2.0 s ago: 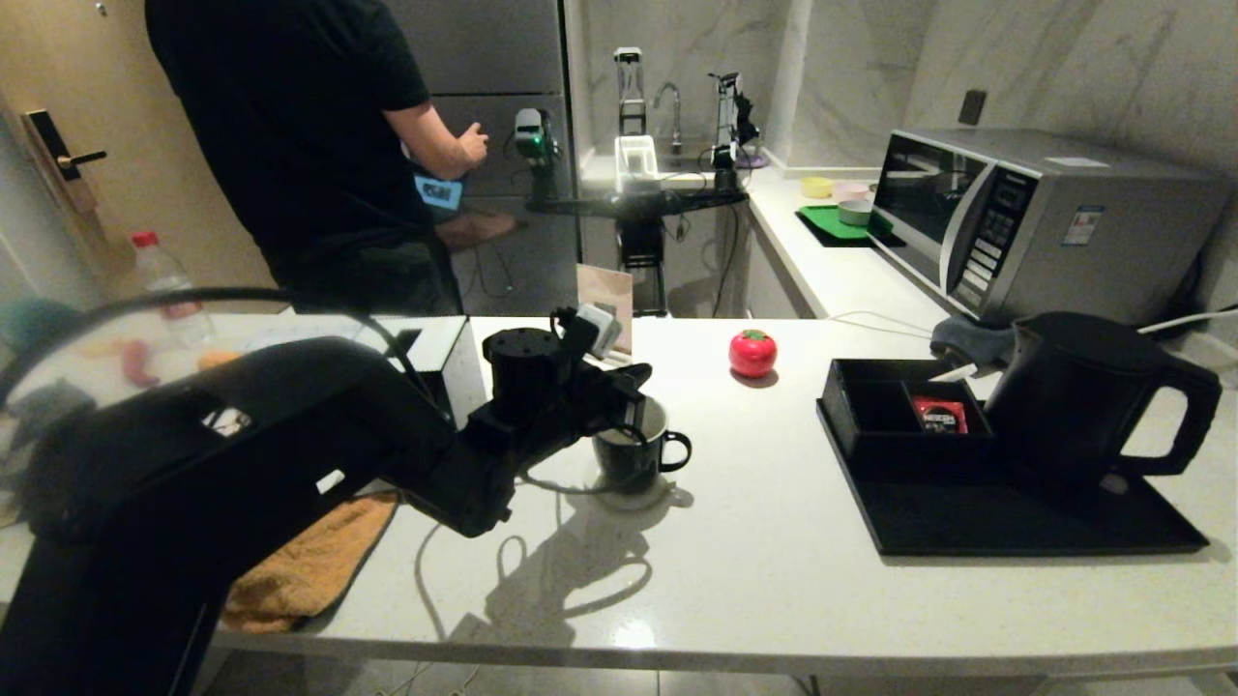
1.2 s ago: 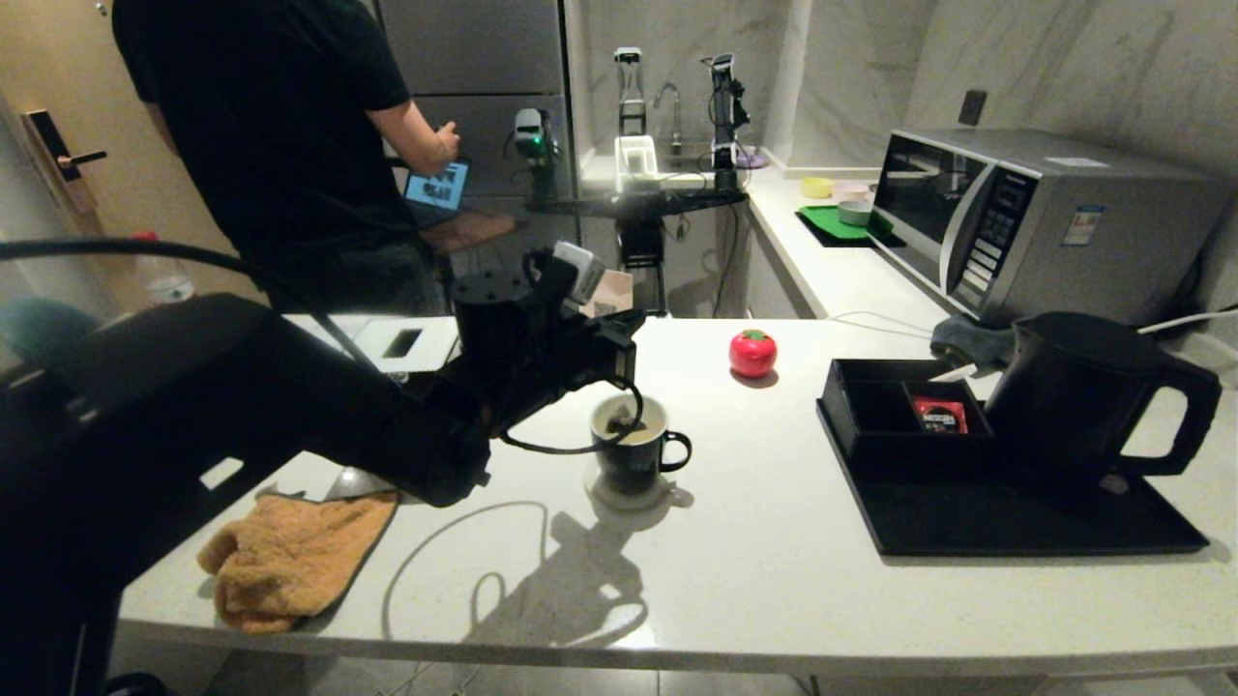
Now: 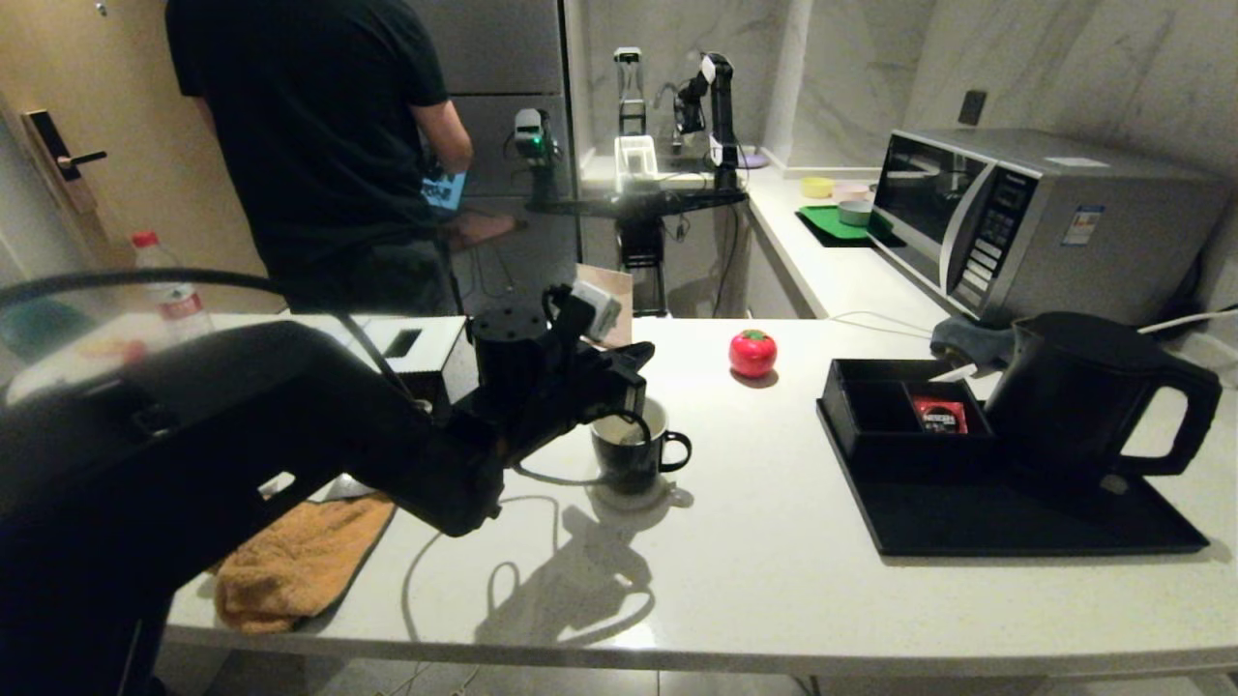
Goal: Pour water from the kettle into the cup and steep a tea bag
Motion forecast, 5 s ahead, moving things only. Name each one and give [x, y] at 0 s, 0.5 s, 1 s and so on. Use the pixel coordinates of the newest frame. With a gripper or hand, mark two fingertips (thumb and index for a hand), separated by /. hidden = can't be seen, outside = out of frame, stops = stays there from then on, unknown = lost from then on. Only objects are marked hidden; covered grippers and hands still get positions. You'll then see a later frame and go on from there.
tea bag: [627, 439] [617, 412] [623, 410] [625, 426] [626, 437] [621, 425] [612, 396] [598, 400] [548, 394] [472, 356] [396, 317]
human hand on the right: [453, 149]/[462, 157] [476, 152]/[484, 165] [484, 162]/[491, 174] [487, 168]/[494, 181] [490, 173]/[496, 186] [491, 173]/[497, 185] [487, 168]/[493, 180] [468, 157]/[475, 169] [455, 150]/[461, 162] [452, 144]/[458, 155] [448, 138]/[456, 148]
robot's left gripper: [647, 346]/[649, 347] [630, 298]/[633, 299] [633, 300]/[635, 300] [645, 325]/[647, 325] [656, 357]/[658, 357] [639, 330]/[641, 330] [623, 289]/[625, 289] [606, 301]/[608, 302] [564, 300]/[567, 300] [486, 219]/[488, 220] [378, 170]/[380, 170]

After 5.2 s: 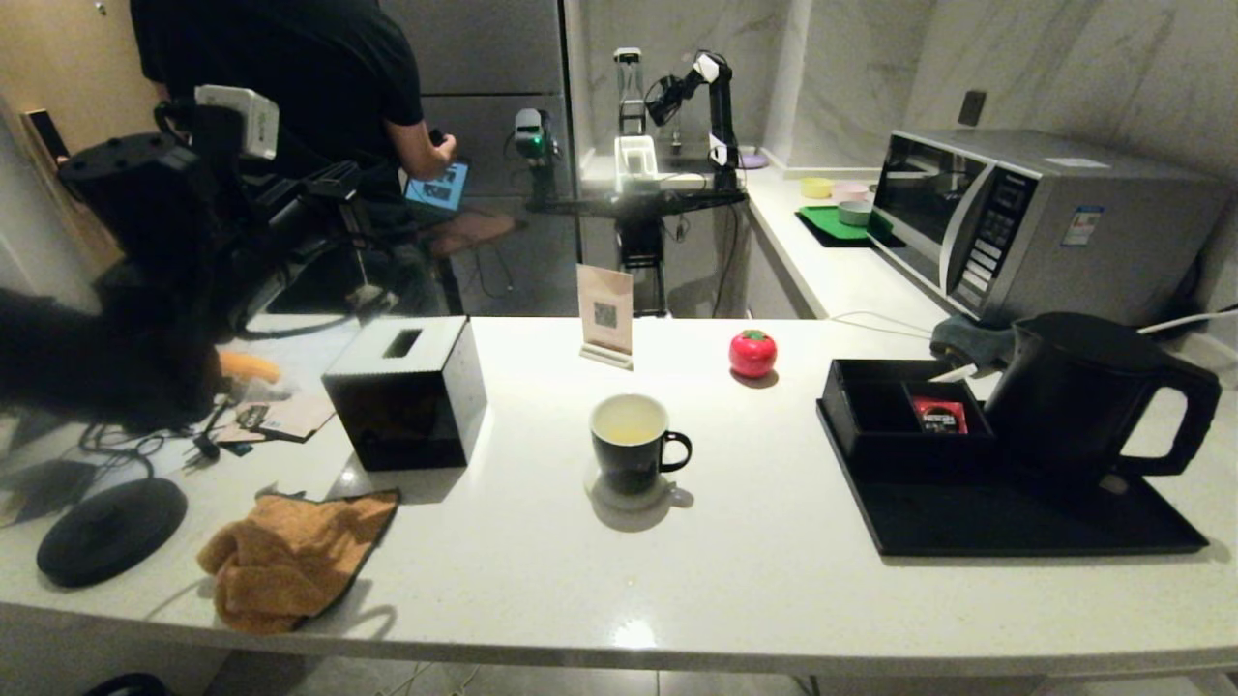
tea bag: [366, 302] [374, 323] [385, 340] [397, 345] [398, 344] [389, 340] [391, 341] [397, 345] [399, 346] hidden hidden
human hand on the right: [447, 135]/[455, 145] [444, 140]/[453, 150] [433, 131]/[446, 142] [421, 124]/[436, 138] [424, 145]/[435, 160] [424, 165]/[435, 182] [426, 168]/[437, 186] [425, 167]/[435, 184] [426, 159]/[436, 173] [433, 141]/[441, 152] [438, 126]/[446, 135]
robot's left gripper: [355, 173]/[358, 173] [346, 202]/[348, 203] [358, 235]/[361, 236] [370, 257]/[372, 258] [365, 263]/[367, 263] [342, 241]/[344, 241] [348, 241]/[350, 241] [369, 245]/[371, 245] [378, 252]/[380, 252] [369, 261]/[372, 261] [389, 266]/[391, 267]

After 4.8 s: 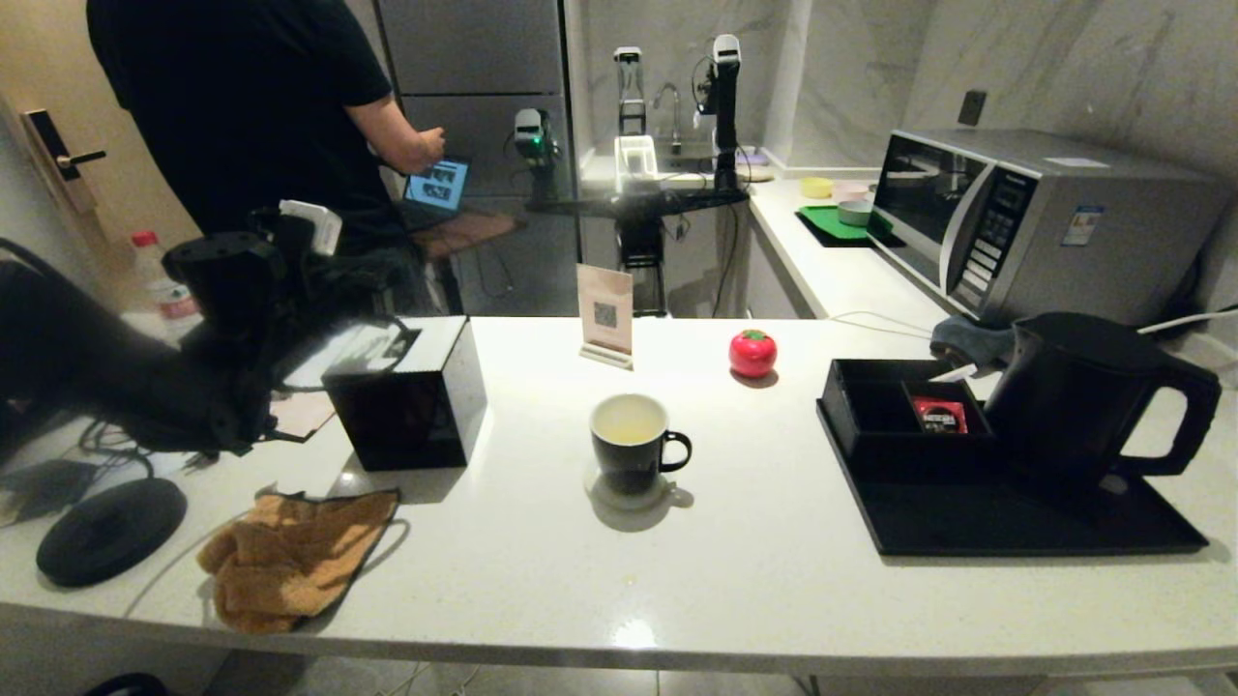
human hand on the right: [437, 130]/[445, 139] [438, 120]/[446, 128] [424, 93]/[431, 106] [415, 111]/[425, 123] [393, 140]/[407, 150] [389, 185]/[401, 195] [398, 196]/[410, 204] [402, 198]/[414, 206] [402, 195]/[414, 203] [405, 204]/[417, 212] [412, 232]/[426, 238]
robot's left gripper: [382, 266]/[384, 266] [390, 267]/[392, 268] [385, 260]/[387, 261] [380, 259]/[382, 259] [352, 251]/[401, 260] [338, 257]/[408, 269] [308, 258]/[387, 275] [292, 258]/[373, 281] [292, 264]/[371, 293] [282, 279]/[360, 309] [285, 300]/[358, 334]

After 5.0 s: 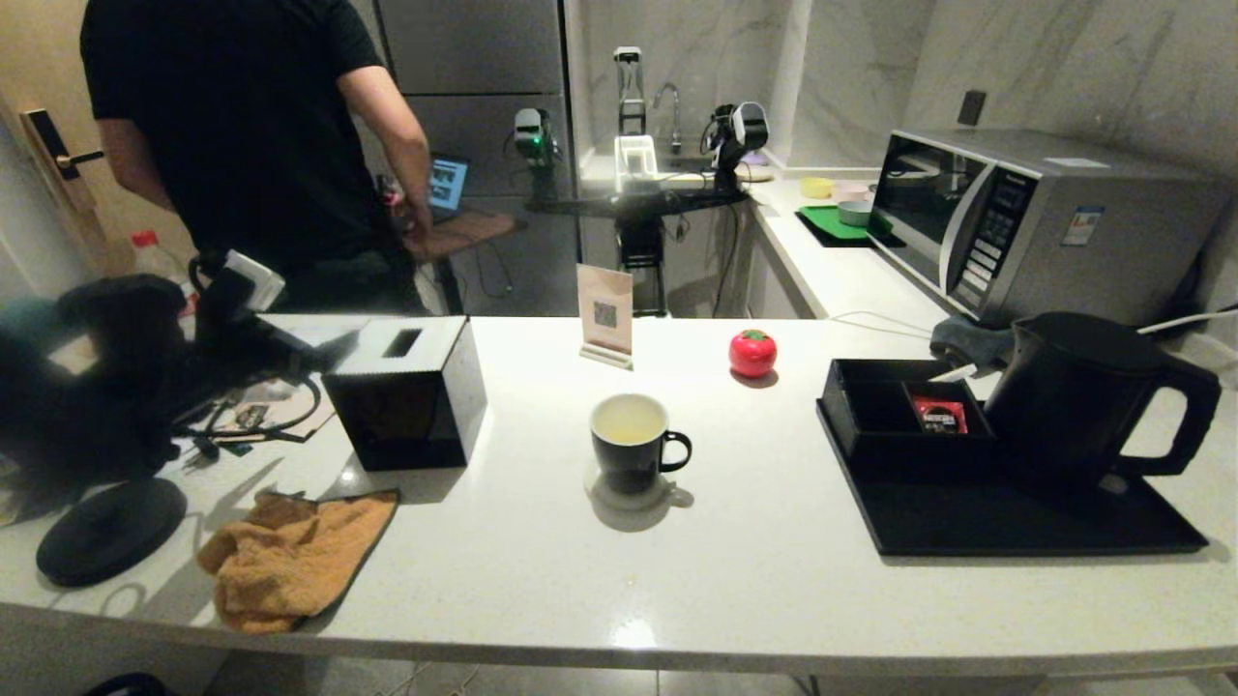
human hand on the right: [412, 232]/[426, 238] [433, 249]/[450, 255] [399, 189]/[410, 199] [397, 189]/[408, 199] [398, 189]/[410, 199] [399, 189]/[410, 199] [399, 189]/[410, 199] [399, 190]/[411, 199] [400, 191]/[413, 199] [401, 191]/[415, 200] [398, 231]/[404, 242]
robot's left gripper: [285, 300]/[358, 334] [288, 322]/[359, 357] [300, 340]/[368, 374] [305, 341]/[371, 375] [285, 300]/[357, 335] [262, 268]/[339, 305] [287, 274]/[356, 317] [323, 273]/[378, 328] [326, 288]/[356, 360] [313, 329]/[319, 409] [312, 333]/[313, 413]

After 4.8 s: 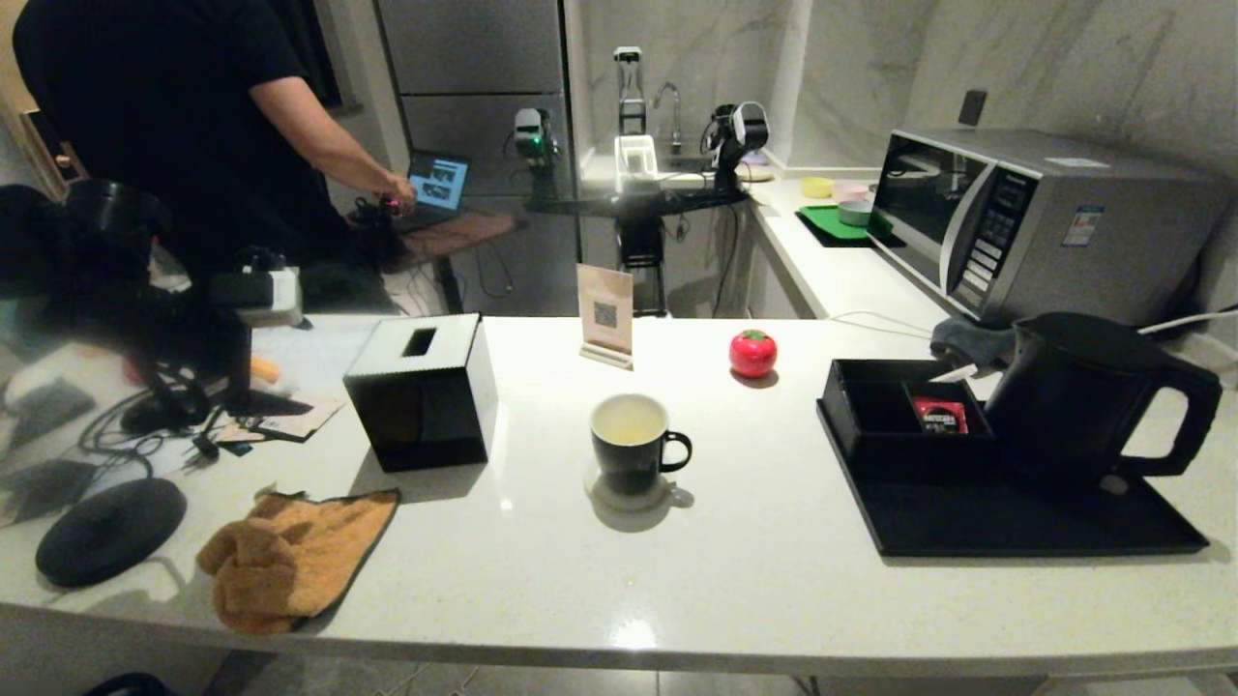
human hand on the right: [402, 191]/[416, 201] [391, 289]/[385, 304] [400, 278]/[392, 295] [425, 290]/[413, 306] [435, 302]/[422, 317] [434, 308]/[423, 322] [359, 311]/[340, 322] [279, 314]/[250, 321] [251, 315]/[220, 319] [235, 313]/[248, 316] [219, 312]/[275, 314]
robot's left gripper: [310, 334]/[312, 415] [322, 322]/[330, 400] [333, 235]/[374, 301] [300, 140]/[383, 172] [296, 131]/[365, 131] [327, 183]/[330, 183] [309, 294]/[312, 294] [247, 500]/[250, 500] outside outside outside

